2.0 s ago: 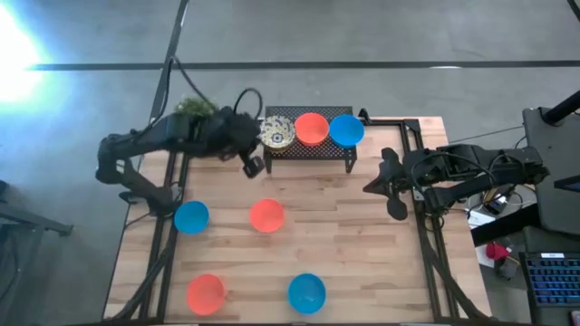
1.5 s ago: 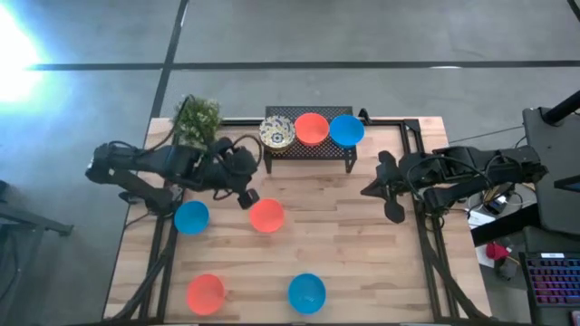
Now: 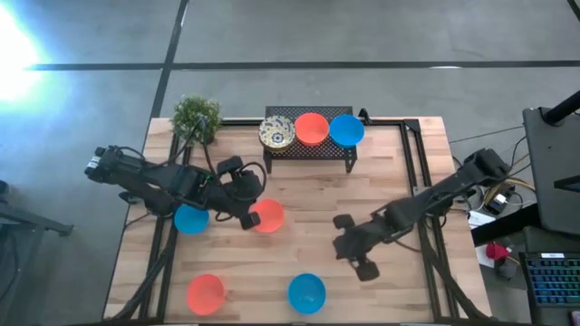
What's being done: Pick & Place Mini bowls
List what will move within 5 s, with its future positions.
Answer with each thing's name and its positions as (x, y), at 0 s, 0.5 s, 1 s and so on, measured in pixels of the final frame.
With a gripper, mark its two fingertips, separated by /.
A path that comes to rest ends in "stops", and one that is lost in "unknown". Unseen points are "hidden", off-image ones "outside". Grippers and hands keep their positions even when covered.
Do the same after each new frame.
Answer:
blue mini bowl: (307, 293) (307, 293) (307, 293) (307, 293) (308, 291) (312, 281) (315, 271) (321, 250) (334, 186) (347, 131) (350, 122)
robot's right gripper: (337, 259)/(337, 258) (323, 268)/(323, 265) (314, 285)/(313, 275) (314, 279)/(314, 269) (311, 279)/(311, 270) (311, 282)/(311, 274) (312, 277)/(312, 277) (322, 230)/(322, 230) (341, 161)/(341, 161) (355, 126)/(355, 126) (356, 119)/(356, 119)

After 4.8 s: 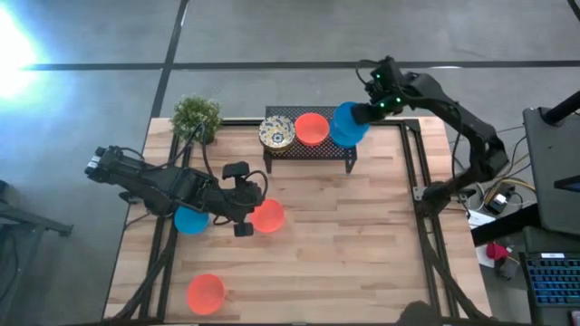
robot's left gripper: (264, 198)/(264, 198) (264, 198)/(264, 198) (264, 198)/(264, 198) (264, 198)/(264, 198) (264, 198)/(264, 198) (258, 194)/(258, 194) (256, 193)/(256, 193) (250, 189)/(254, 194) (246, 187)/(251, 192) (252, 201)/(256, 205) (259, 206)/(263, 210)
robot's right gripper: (359, 119)/(359, 119) (357, 123)/(357, 123) (357, 122)/(357, 122) (353, 120)/(357, 119) (357, 114)/(362, 112) (369, 117)/(372, 113) (359, 161)/(359, 156) (355, 173)/(355, 169) stops

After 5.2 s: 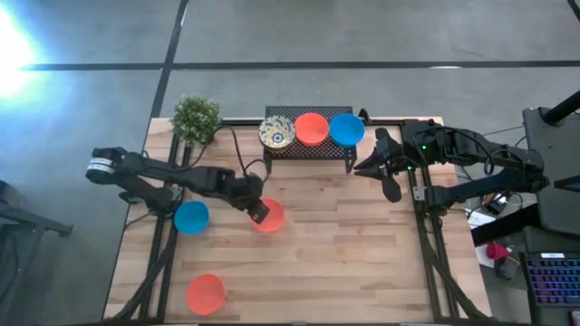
red mini bowl: (267, 216) (266, 216) (268, 215) (271, 215) (286, 212) (300, 207) (304, 181) (302, 127) (311, 115) stops
robot's left gripper: (260, 205)/(264, 208) (254, 201)/(259, 205) (258, 202)/(262, 205) (262, 206)/(262, 206) (276, 204)/(276, 204) (295, 203)/(295, 203) (297, 174)/(297, 174) (291, 117)/(291, 117) (304, 104)/(304, 104) stops

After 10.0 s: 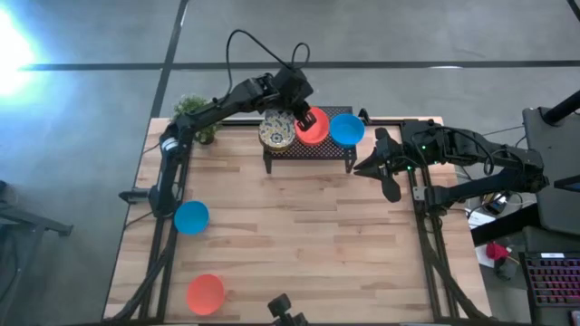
robot's left gripper: (307, 104)/(309, 108) (308, 106)/(308, 108) (308, 105)/(308, 105) (305, 110)/(305, 110) (307, 106)/(307, 106) (295, 126)/(295, 126) (266, 152)/(266, 152) (243, 181)/(243, 181) (223, 198)/(223, 198) (207, 209)/(207, 209) (203, 211)/(207, 213)

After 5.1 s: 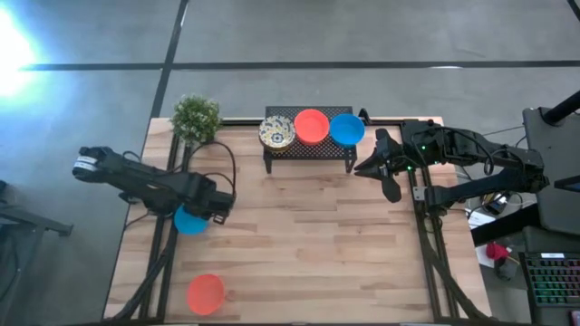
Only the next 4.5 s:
blue mini bowl: (191, 217) (191, 217) (191, 217) (193, 215) hidden (281, 195) (293, 189) (309, 181) stops
robot's left gripper: (200, 211)/(205, 213) (207, 215)/(211, 216) (210, 217)/(215, 218) (211, 218)/(213, 218) (233, 214)/(234, 214) (265, 213)/(265, 213) (293, 208)/(293, 208) (300, 197)/(300, 197) stops
robot's right gripper: (355, 173)/(355, 170) (355, 173)/(355, 170) (355, 173)/(355, 170) (355, 173)/(354, 170) (355, 173)/(354, 170) (355, 173)/(354, 170) (356, 174)/(356, 171) (358, 176)/(358, 176) (345, 178)/(346, 176) (330, 180)/(334, 176)

